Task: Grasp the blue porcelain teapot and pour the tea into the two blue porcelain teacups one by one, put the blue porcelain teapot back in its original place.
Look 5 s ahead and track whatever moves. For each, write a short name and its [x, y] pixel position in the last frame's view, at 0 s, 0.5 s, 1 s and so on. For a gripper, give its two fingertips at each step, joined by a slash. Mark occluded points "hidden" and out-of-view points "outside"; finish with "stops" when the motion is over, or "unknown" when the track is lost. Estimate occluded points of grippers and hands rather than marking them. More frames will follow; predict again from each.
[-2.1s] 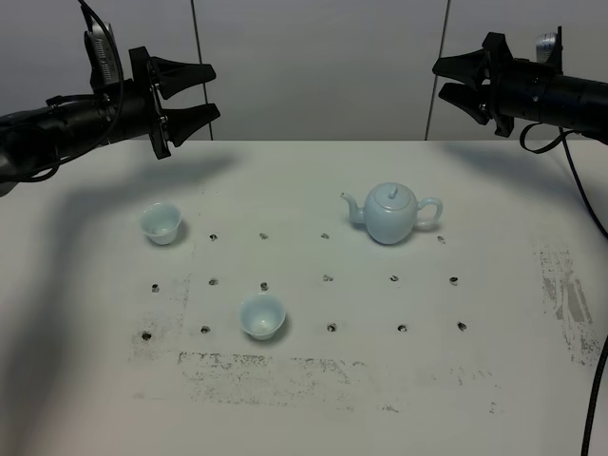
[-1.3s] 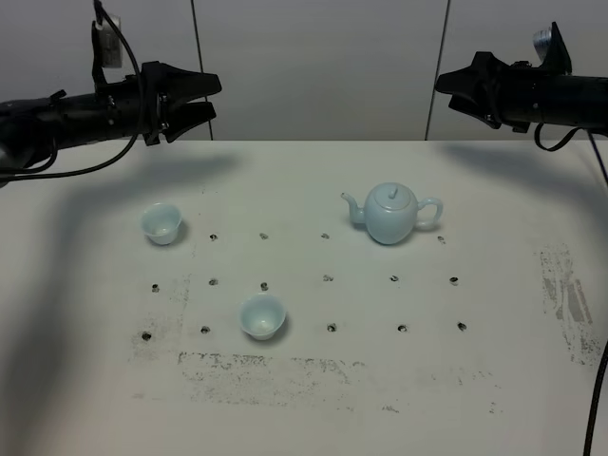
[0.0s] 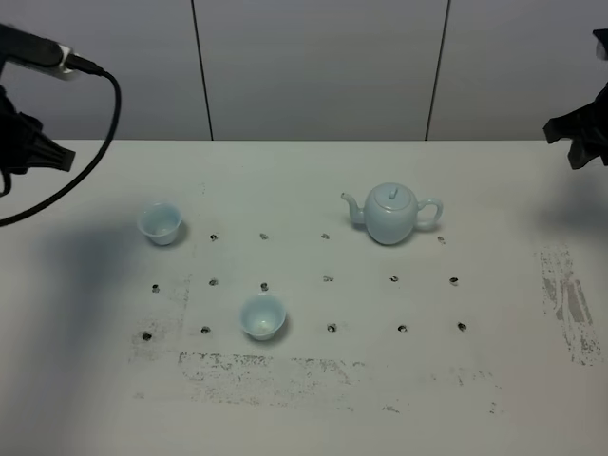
right gripper: [575, 168]/[606, 163] outside [536, 148]/[573, 144] [529, 160]/[565, 155] [522, 172]/[557, 167] [520, 176]/[554, 170] [512, 164]/[546, 160] [480, 162]/[512, 160] [441, 185]/[468, 183] [438, 219]/[458, 217] [455, 218]/[474, 210]

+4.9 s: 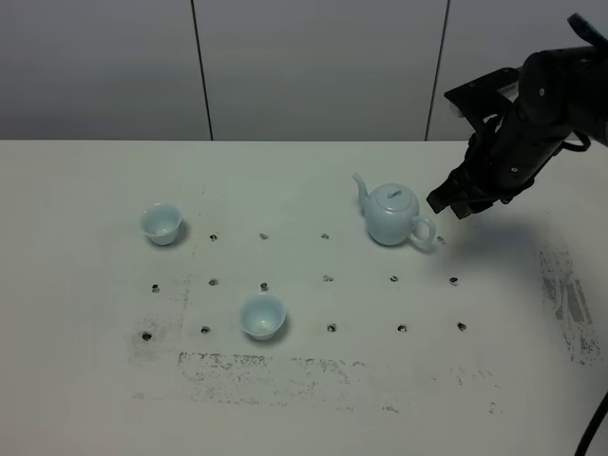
blue porcelain teapot: [392, 214] [392, 214] [392, 214] [392, 214] [392, 213] [396, 207] [351, 189] [292, 169] [234, 149] [209, 167] [208, 176]
right gripper: [461, 218]/[480, 209] [426, 219]/[447, 216] [424, 219]/[444, 214] [421, 234]/[439, 228] [419, 238]/[434, 232] [420, 235]/[428, 231] [377, 213]/[383, 210] [322, 188]/[327, 185] [267, 163]/[272, 159] [242, 174]/[244, 169] [240, 179]/[240, 173]

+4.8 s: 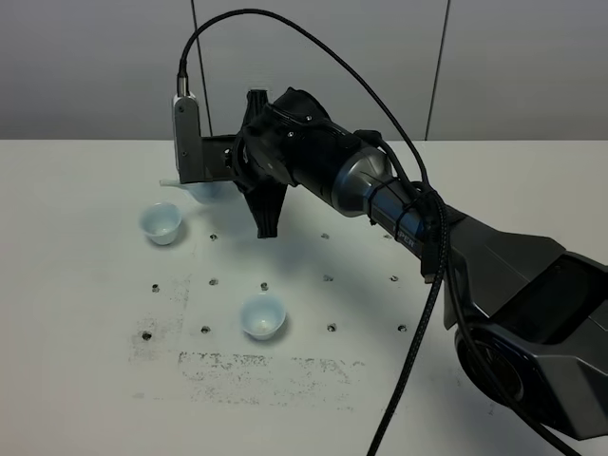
right gripper: [241, 180]/[242, 174] [239, 177]/[238, 172] [237, 169]/[235, 163] [236, 165]/[234, 160] [239, 167]/[237, 162] [241, 168]/[239, 163] [241, 169]/[238, 164] [238, 170]/[235, 166] [236, 172]/[233, 167] [234, 179]/[234, 174] [239, 175]/[242, 170]

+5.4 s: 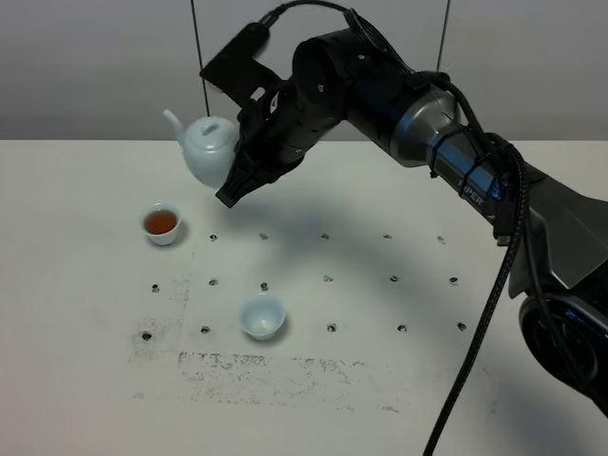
blue porcelain teapot: [212, 151] [226, 198] [229, 209] [231, 204] [296, 222] [323, 255] [317, 267] [317, 265] [312, 273] stops
right gripper: [244, 170]/[250, 166] [256, 219]/[262, 215] [260, 231]/[265, 227] [263, 225]/[268, 221] [333, 231]/[336, 226] [362, 255]/[363, 249] [356, 264]/[356, 258] [356, 261]/[356, 255] [349, 264]/[347, 258] [347, 259]/[344, 254] [346, 254]/[343, 249]

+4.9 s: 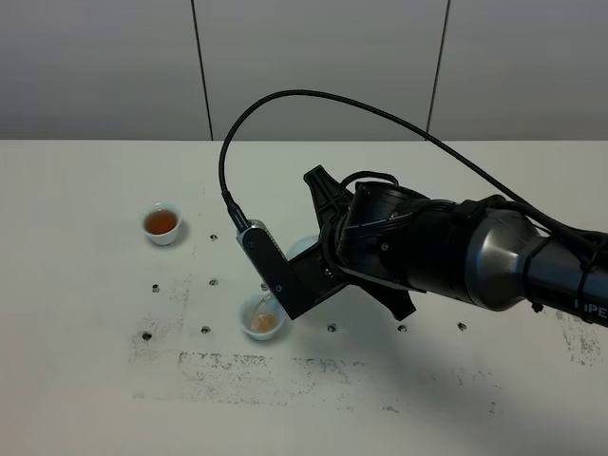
blue porcelain teapot: [313, 270] [313, 268] [313, 266] [312, 265] [312, 266] [312, 266] [308, 261] [302, 251] [295, 241] [310, 252] [327, 265]
right gripper: [347, 255]/[343, 250] [346, 253]/[342, 248] [345, 251]/[341, 246] [344, 249]/[340, 244] [343, 249]/[339, 244] [342, 249]/[338, 244] [342, 247]/[339, 242] [341, 244]/[339, 238] [340, 241]/[340, 235] [348, 265]/[351, 260] [357, 293]/[364, 289]

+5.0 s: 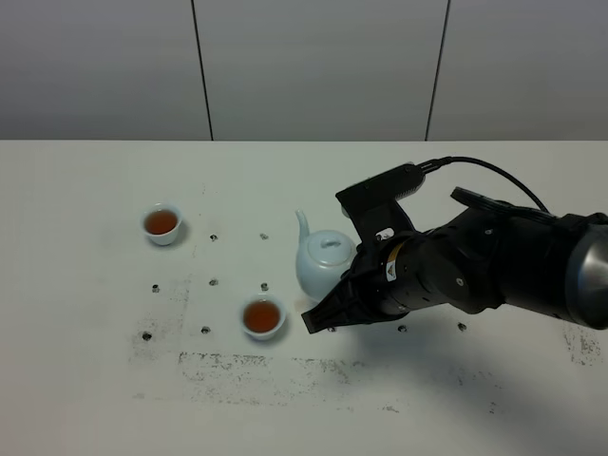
blue porcelain teapot: [327, 265] [322, 291] [325, 285] [398, 212] [425, 192] [400, 195] [385, 200] [388, 210] [390, 214] stops
right gripper: [357, 293]/[364, 289] [351, 320]/[357, 316] [355, 311]/[362, 308] [425, 239]/[432, 236] [447, 224]/[454, 221] [419, 224]/[426, 221] [406, 229]/[412, 226] [409, 239]/[415, 236] [410, 243]/[417, 240] [410, 244]/[418, 240] [403, 249]/[428, 240]

